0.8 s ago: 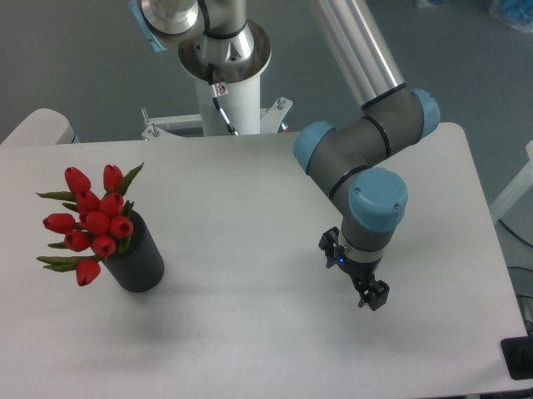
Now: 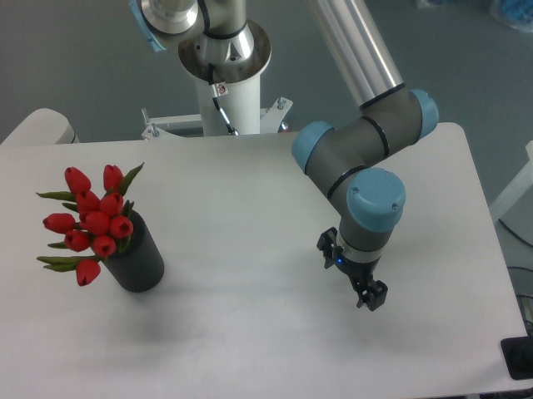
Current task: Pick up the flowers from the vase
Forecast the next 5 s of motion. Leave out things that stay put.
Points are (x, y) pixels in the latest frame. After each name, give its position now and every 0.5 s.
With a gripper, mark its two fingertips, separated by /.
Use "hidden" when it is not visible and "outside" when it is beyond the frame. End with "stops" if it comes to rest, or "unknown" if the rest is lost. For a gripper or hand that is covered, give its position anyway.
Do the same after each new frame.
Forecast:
red tulip bouquet: (92, 225) (92, 225) (92, 225) (92, 225) (92, 225) (92, 225) (89, 222) (81, 224) (83, 225) (83, 215) (83, 198)
gripper: (361, 303)/(331, 267) (345, 303)/(314, 267) (291, 293)/(262, 255) (221, 264)/(192, 224) (190, 249)/(161, 207) (141, 245)/(116, 199) (117, 243)/(95, 196) (96, 229)/(93, 224) (95, 229)/(92, 224) (102, 221)/(99, 216) (89, 201)/(86, 196)

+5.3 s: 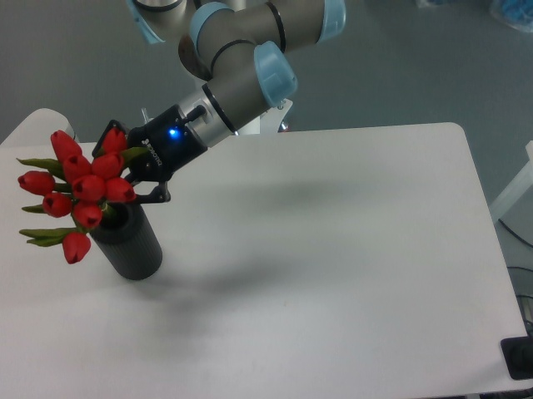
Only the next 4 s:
red tulip bouquet: (84, 194) (103, 177) (131, 177) (171, 195) (212, 213) (259, 247) (302, 287) (327, 302) (324, 293)
gripper: (88, 199)/(85, 194) (102, 187)/(98, 181) (113, 179)/(109, 172) (126, 169)/(121, 162) (185, 205)/(181, 201) (249, 257)/(249, 257) (304, 288)/(304, 288) (331, 290)/(331, 290) (341, 278)/(340, 278)

